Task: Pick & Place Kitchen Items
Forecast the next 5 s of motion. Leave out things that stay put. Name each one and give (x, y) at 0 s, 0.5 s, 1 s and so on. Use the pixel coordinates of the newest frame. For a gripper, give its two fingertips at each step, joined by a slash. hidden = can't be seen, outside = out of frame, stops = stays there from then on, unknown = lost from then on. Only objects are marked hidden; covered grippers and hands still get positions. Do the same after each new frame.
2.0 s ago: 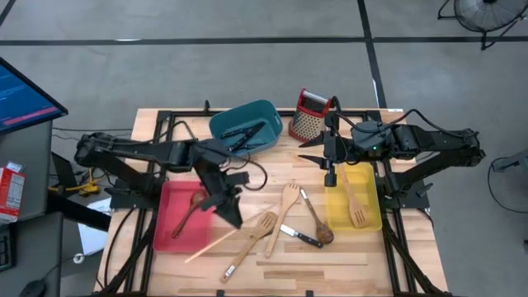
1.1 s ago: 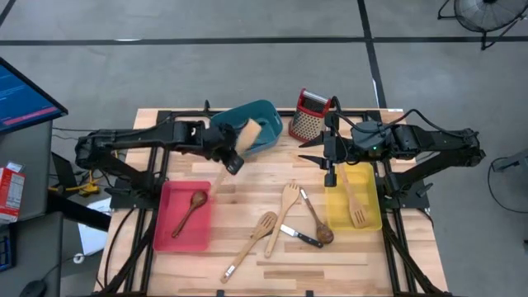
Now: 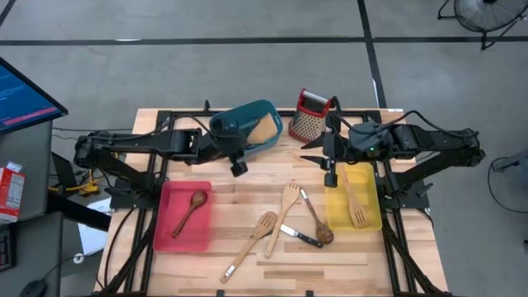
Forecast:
flat wooden spatula: (237, 142) (245, 152) (260, 153) (270, 166) (275, 172) (276, 172) (277, 172) (277, 172) (284, 165) (295, 153) (329, 158)
robot's left gripper: (249, 139)/(251, 143) (254, 152)/(254, 157) (270, 155)/(270, 159) (275, 172)/(272, 174) (276, 169)/(274, 171) (277, 169)/(274, 171) (278, 172)/(276, 173) (278, 171)/(276, 173) (279, 170)/(277, 172) (276, 170)/(276, 170) (262, 154)/(262, 154)
robot's right gripper: (300, 156)/(301, 148) (302, 154)/(303, 145) (329, 138)/(331, 129) (321, 123)/(328, 115) (283, 131)/(290, 124) (267, 143)/(273, 137) (269, 134)/(273, 127) (261, 146)/(266, 138) (264, 143)/(264, 142) (272, 134)/(272, 133) (320, 129)/(320, 128)

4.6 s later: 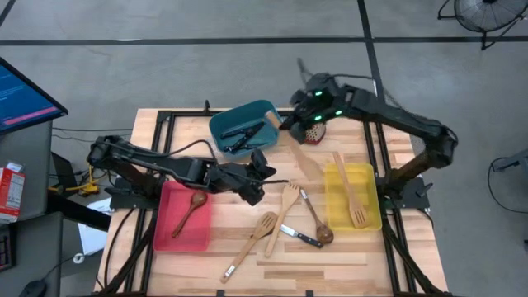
flat wooden spatula: (297, 150) (337, 160) (337, 177) (341, 186) (344, 186) (346, 186) (345, 185) (341, 189) (337, 192) stops
robot's left gripper: (276, 170)/(276, 170) (256, 152)/(256, 152) (236, 154)/(236, 154) (236, 157)/(236, 157) (236, 157)/(236, 157) (236, 156)/(236, 157) (236, 157)/(236, 157) (236, 155)/(236, 158) (245, 168)/(246, 180) (252, 211)/(255, 222) (245, 231)/(249, 240)
robot's right gripper: (280, 127)/(280, 126) (323, 134)/(323, 133) (326, 153)/(327, 152) (330, 160)/(330, 160) (334, 159)/(335, 158) (333, 158)/(334, 158) (329, 158)/(331, 158) (327, 157)/(331, 155) (320, 144)/(324, 140) (319, 152)/(324, 147) (320, 151)/(325, 145)

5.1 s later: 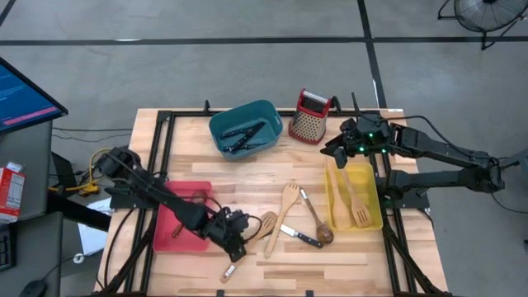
slotted wooden spoon: (251, 243) (251, 243) (251, 243) (248, 238) (243, 228) (248, 219) (255, 209) (233, 210) (191, 216) (184, 217) (226, 215)
robot's left gripper: (244, 232)/(248, 242) (241, 235)/(245, 244) (248, 237)/(252, 246) (243, 233)/(246, 238) (241, 227)/(242, 229) (246, 219)/(247, 221) (255, 213)/(255, 215) (236, 213)/(235, 215) (191, 226)/(188, 230) (186, 229)/(182, 233) (224, 224)/(223, 228)

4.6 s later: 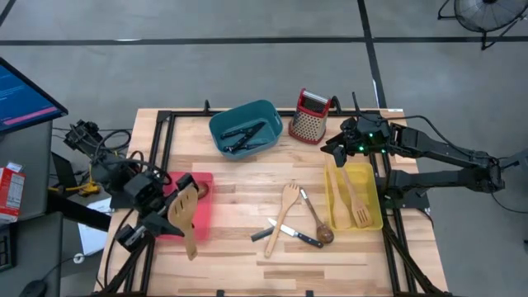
slotted wooden spoon: (185, 217) (236, 214) (233, 183) (230, 159) (235, 161) (244, 163) (249, 169) (246, 166) (221, 179) (194, 192) (181, 200)
robot's left gripper: (187, 230)/(184, 234) (229, 220)/(228, 224) (232, 184)/(233, 187) (227, 156)/(228, 159) (234, 157)/(233, 158) (247, 162)/(245, 161) (251, 171)/(249, 170) (246, 163)/(247, 166) (223, 179)/(225, 181) (192, 188)/(194, 189) (180, 199)/(182, 201)

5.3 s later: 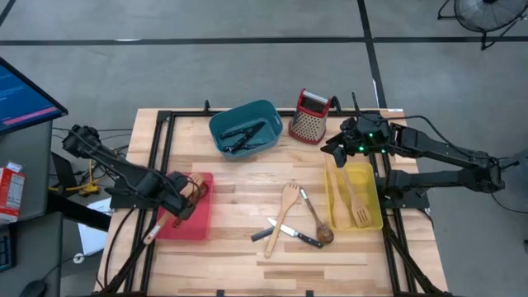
robot's left gripper: (177, 202)/(179, 204) (172, 209)/(175, 210) (173, 209)/(176, 210) (173, 210)/(176, 210) (172, 211)/(174, 211) (172, 210)/(175, 210) (171, 211)/(174, 211) (174, 211)/(176, 212) (173, 211)/(178, 212) (177, 211)/(185, 213) (218, 197)/(222, 200)

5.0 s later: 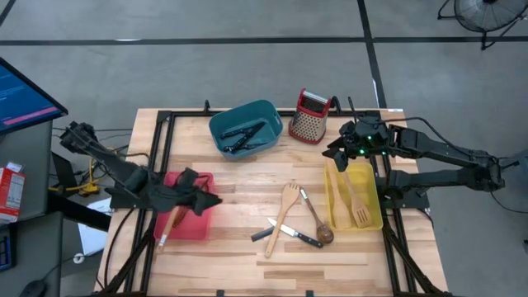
wooden fork: (282, 216) (282, 216) (282, 216) (282, 216) (282, 216) (282, 216) (281, 215) (277, 208) (275, 197) (302, 199) (337, 210)
robot's left gripper: (218, 197)/(222, 200) (246, 204)/(251, 207) (250, 202)/(253, 207) (235, 189)/(234, 194) (234, 188)/(233, 194) (234, 188)/(233, 194) (234, 188)/(233, 194) (234, 188)/(233, 194) (239, 193)/(239, 199) (232, 186)/(230, 192) (232, 186)/(230, 192)
robot's right gripper: (322, 154)/(327, 146) (321, 153)/(327, 147) (304, 199)/(303, 189) (287, 220)/(282, 211) (281, 218)/(273, 207) (287, 218)/(279, 207) (284, 215)/(282, 211) (277, 211)/(274, 206) (274, 198)/(272, 192) (289, 201)/(287, 194) (356, 215)/(350, 206)

